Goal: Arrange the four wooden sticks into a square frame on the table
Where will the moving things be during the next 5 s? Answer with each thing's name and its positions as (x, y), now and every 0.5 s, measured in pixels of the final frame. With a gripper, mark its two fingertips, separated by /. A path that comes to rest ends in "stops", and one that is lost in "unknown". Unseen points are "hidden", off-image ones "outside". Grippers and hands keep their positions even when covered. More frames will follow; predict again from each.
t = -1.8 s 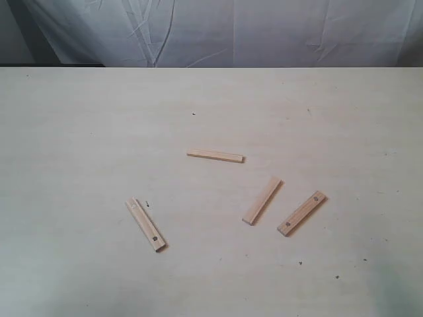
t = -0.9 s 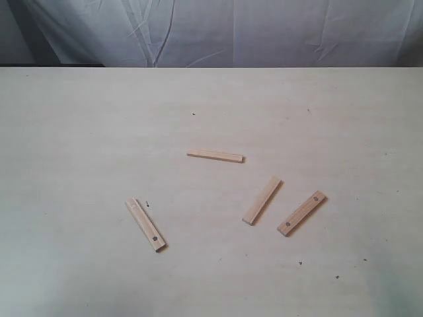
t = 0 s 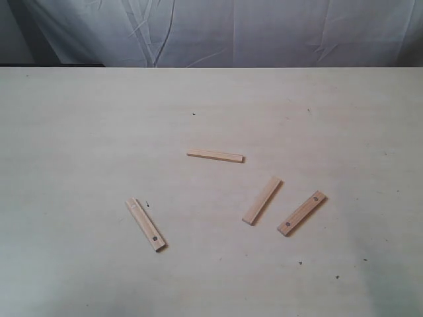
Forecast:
robot's left gripper: outside outside outside outside outside outside (42, 144)/(42, 144) (197, 168)/(198, 168) (258, 196)/(261, 199) (258, 193)/(273, 207) (258, 199)/(271, 211)
robot's right gripper: outside outside (421, 168)/(421, 168) (394, 189)/(394, 189) (391, 161)/(391, 161) (391, 168)/(391, 168) (386, 162)/(386, 162) (382, 160)/(382, 160) (377, 152)/(377, 152) (377, 149)/(377, 149) (375, 147)/(375, 147)

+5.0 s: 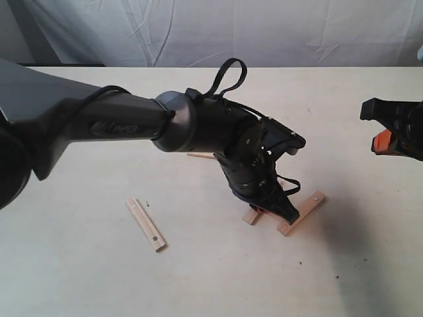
plain wooden stick: (264, 201) (223, 150) (195, 147) (188, 165) (188, 169) stops
wooden stick with two dots: (302, 213) (302, 213) (302, 213) (302, 213) (302, 213) (302, 213) (302, 213) (302, 214) (288, 193) (251, 170) (232, 168)
robot's left gripper: (258, 199)/(271, 211) (243, 161)/(254, 169) (182, 158)/(194, 161) (185, 168)/(196, 171) (170, 145)/(196, 150) (87, 112)/(87, 112) (74, 131)/(74, 131) (75, 129)/(76, 129) (76, 128)/(76, 128) stops
robot's right gripper: (375, 147)/(375, 147) (376, 145)/(376, 145) (376, 145)/(376, 145) (376, 146)/(376, 146) (377, 149)/(377, 149) (297, 181)/(297, 181) (288, 191)/(316, 199) (291, 210)/(318, 220) (290, 217)/(304, 222) (234, 156)/(247, 158) (223, 174)/(235, 175)

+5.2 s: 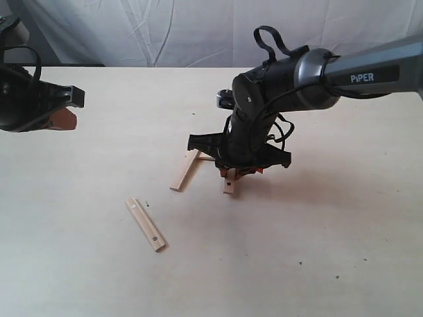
wooden stick with two dots: (145, 225) (145, 225) (145, 225) (147, 223) (154, 218) (192, 172) (196, 174) (201, 182) (204, 185) stops
robot's left gripper: (75, 125)/(76, 125) (75, 124)/(75, 124) (43, 118)/(43, 118) (26, 124)/(26, 124) (26, 124)/(26, 124) (28, 124)/(29, 124) (30, 121)/(30, 121) (31, 119)/(31, 119) (31, 118)/(32, 118) (69, 125)/(70, 125) (74, 125)/(74, 125)
robot's right gripper: (224, 174)/(236, 176) (216, 167)/(240, 172) (155, 194)/(182, 188) (122, 227)/(148, 214) (142, 229)/(154, 221) (205, 168)/(211, 157) (193, 187)/(197, 176) (201, 189)/(204, 178) (198, 193)/(209, 173) (209, 145)/(209, 145) (292, 136)/(293, 136)

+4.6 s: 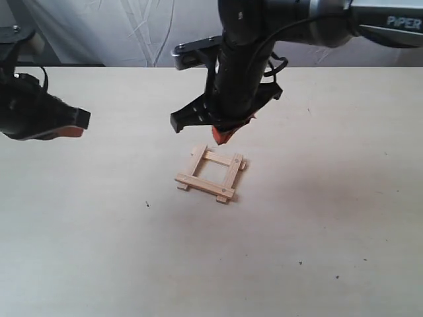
robot's left gripper: (83, 131)/(84, 131) (66, 126)/(66, 126) (60, 129)/(60, 129) (53, 112)/(53, 112) (52, 111)/(52, 111) (52, 110)/(52, 111) (52, 110)/(52, 111) (51, 110)/(51, 110) (51, 110)/(51, 110) (47, 107)/(47, 107) outside
robot's right gripper: (219, 140)/(220, 140) (314, 134)/(314, 134) (390, 123)/(390, 123) outside outside outside outside outside stops

